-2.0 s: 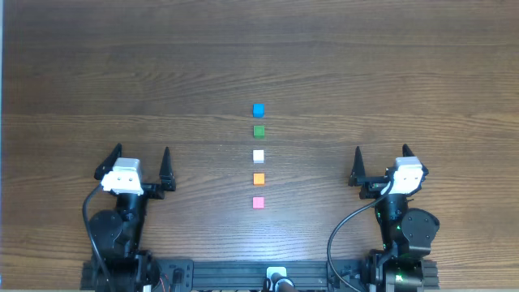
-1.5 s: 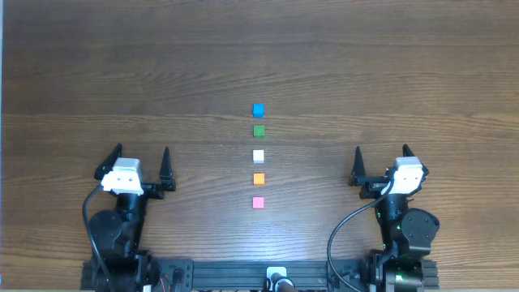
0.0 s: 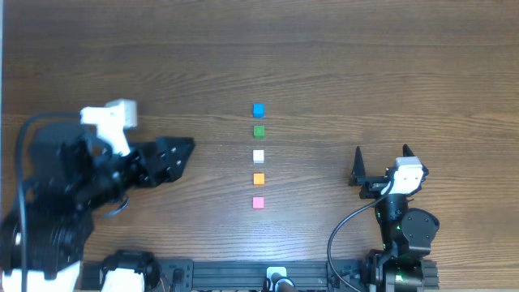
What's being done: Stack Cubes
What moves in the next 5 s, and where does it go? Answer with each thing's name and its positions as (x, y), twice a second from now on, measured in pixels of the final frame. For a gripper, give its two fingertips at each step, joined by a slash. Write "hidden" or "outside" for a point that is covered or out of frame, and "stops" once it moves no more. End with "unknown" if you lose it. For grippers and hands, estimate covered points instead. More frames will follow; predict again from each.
robot's left gripper: (160, 144)/(194, 140) (236, 154)/(274, 153) (257, 190)/(297, 189) (252, 206)/(292, 199) (245, 207)/(283, 199) (244, 202)/(281, 199) (244, 204)/(279, 202) (248, 204)/(274, 203) (250, 204)/(272, 204) (251, 205)/(267, 205) (253, 205)/(264, 205)

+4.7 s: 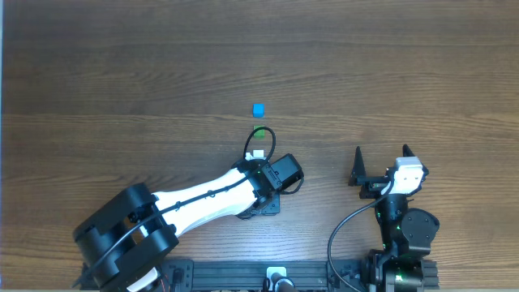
robot's left gripper: (252, 205)/(266, 205) (254, 205)/(263, 205) (252, 207)/(261, 207) (258, 183)/(267, 182) (256, 150)/(265, 149) stops

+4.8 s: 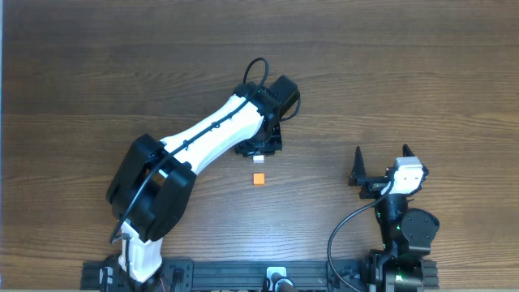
robot's left gripper: (255, 153)/(264, 152) (257, 154)/(265, 153) (255, 157)/(264, 156) (256, 157)/(264, 156) (255, 157)/(265, 156) (252, 158)/(268, 156) (248, 160)/(272, 158) (245, 185)/(271, 183) (249, 185)/(273, 183) stops

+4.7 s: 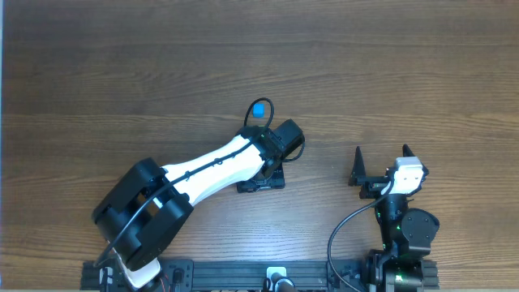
robot's left gripper: (250, 185)/(273, 183) (254, 185)/(270, 183) (258, 184)/(265, 184) (257, 182)/(264, 181) (254, 153)/(262, 152) (256, 149)/(264, 148) (256, 152)/(264, 151) stops

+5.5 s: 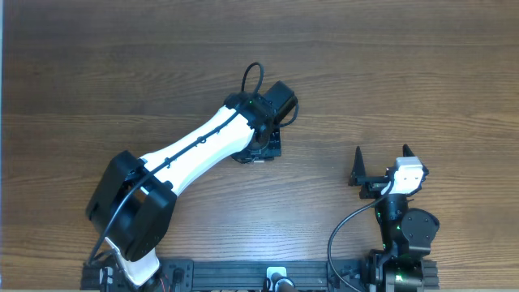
robot's left gripper: (257, 155)/(265, 154) (257, 155)/(265, 154) (256, 155)/(265, 155) (253, 156)/(267, 155) (244, 154)/(280, 152) (237, 137)/(276, 133) (185, 73)/(231, 64) (98, 105)/(142, 100) (121, 146)/(163, 150) (134, 150)/(173, 156) (138, 146)/(179, 154)

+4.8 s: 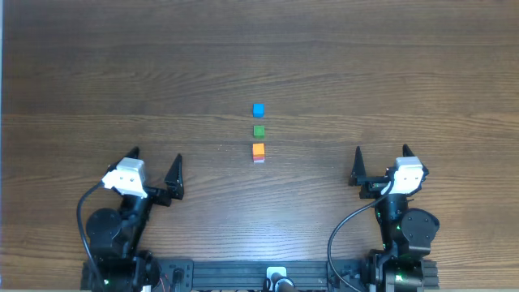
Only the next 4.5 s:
robot's right gripper: (357, 150)/(401, 148) (357, 150)/(401, 148) (357, 150)/(401, 148) (359, 147)/(401, 147) (363, 152)/(406, 153) (371, 118)/(420, 118) (274, 97)/(319, 90) (242, 107)/(281, 105) (240, 126)/(276, 126) (241, 129)/(274, 128)

